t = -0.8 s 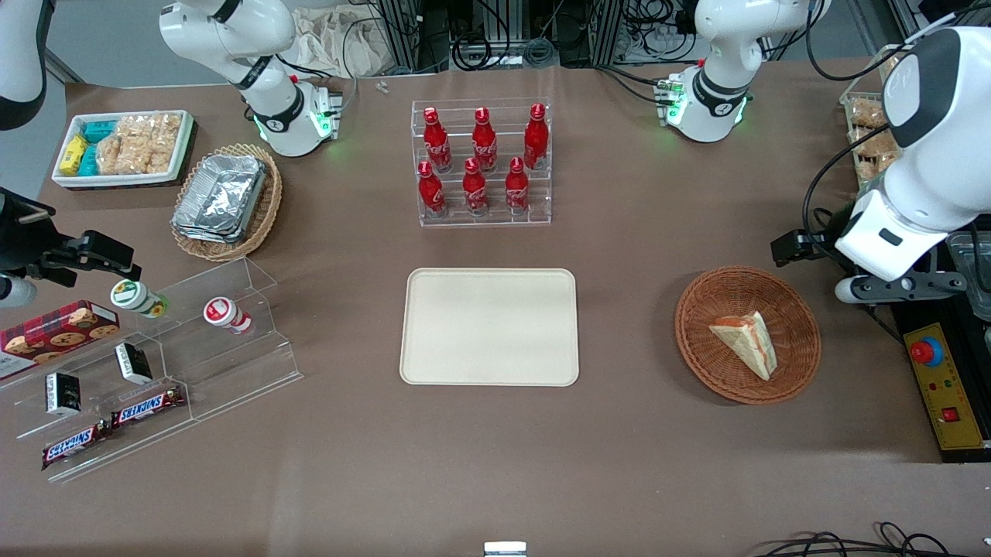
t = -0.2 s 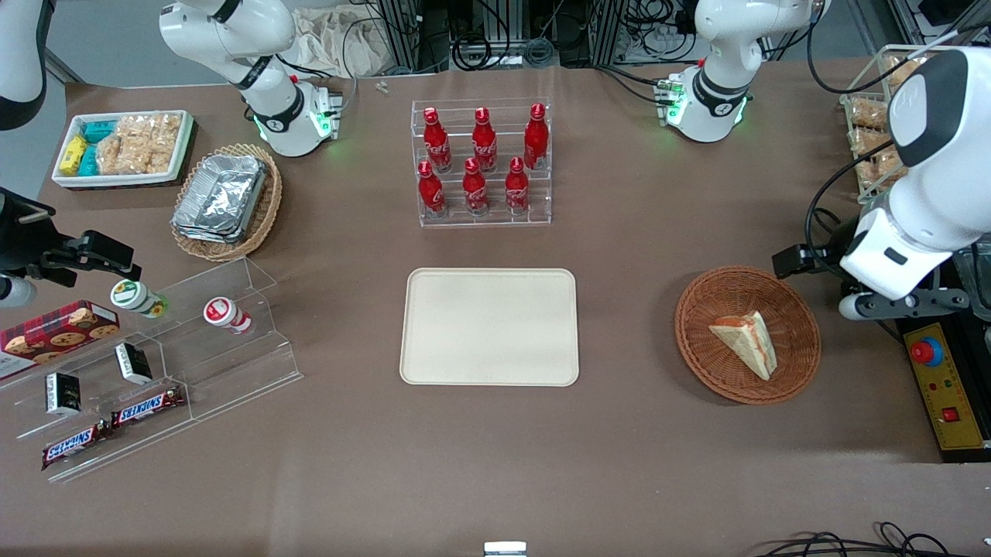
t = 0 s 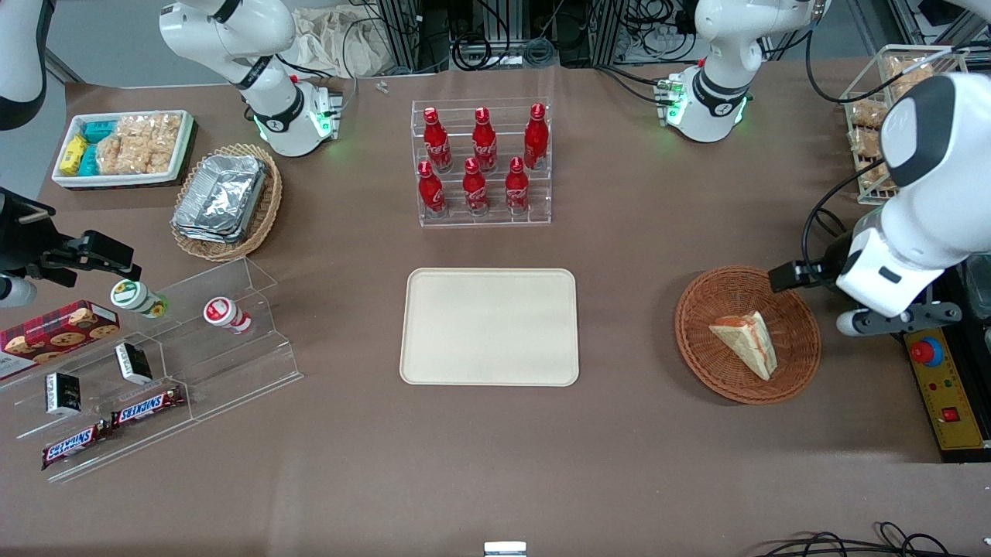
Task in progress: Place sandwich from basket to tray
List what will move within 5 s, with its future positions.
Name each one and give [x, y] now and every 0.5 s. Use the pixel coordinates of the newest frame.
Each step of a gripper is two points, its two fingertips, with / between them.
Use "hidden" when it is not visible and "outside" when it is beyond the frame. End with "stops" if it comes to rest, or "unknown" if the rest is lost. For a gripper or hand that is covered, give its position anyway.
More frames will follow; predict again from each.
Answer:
wrapped triangular sandwich: [746, 340] [746, 340] [746, 340] [746, 340] [746, 340] [746, 340] [750, 343] [772, 336] [765, 308] [705, 286] [615, 302]
gripper: [776, 297]/[832, 290] [756, 324]/[802, 308] [757, 349]/[795, 328] [751, 351]/[787, 329] [746, 353]/[779, 330] [738, 346]/[771, 322] [743, 346]/[757, 334] [766, 339]/[776, 331] [792, 305]/[802, 299] [697, 277]/[707, 274] [603, 286]/[613, 285]

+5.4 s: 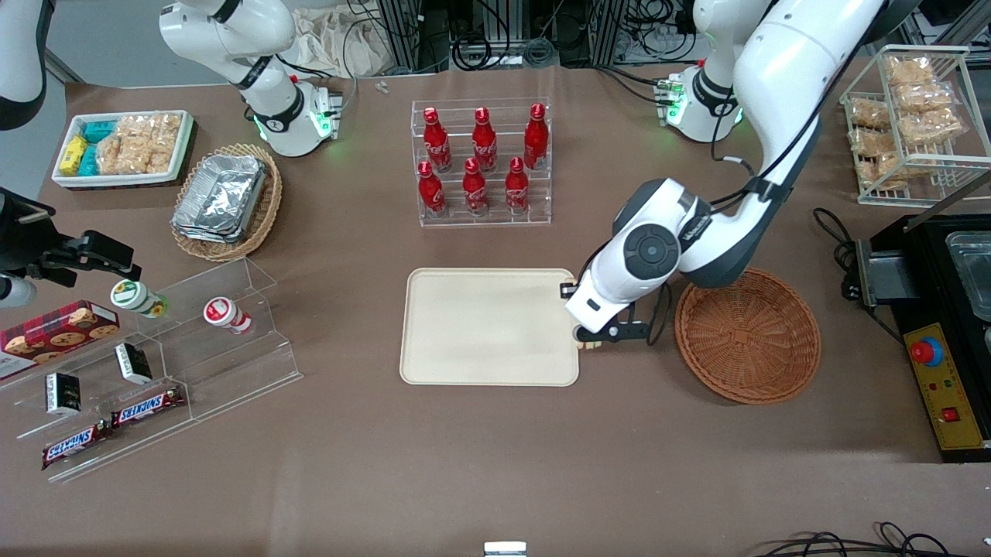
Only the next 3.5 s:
wrapped triangular sandwich: [590, 317] [576, 324] [567, 327] stops
gripper: [581, 302]/[591, 302] [566, 314]/[575, 313] [560, 318]/[569, 317] [557, 321]/[564, 320] [545, 323]/[574, 320] [557, 324]/[600, 316] [617, 313]/[665, 300] [718, 275]/[773, 269]

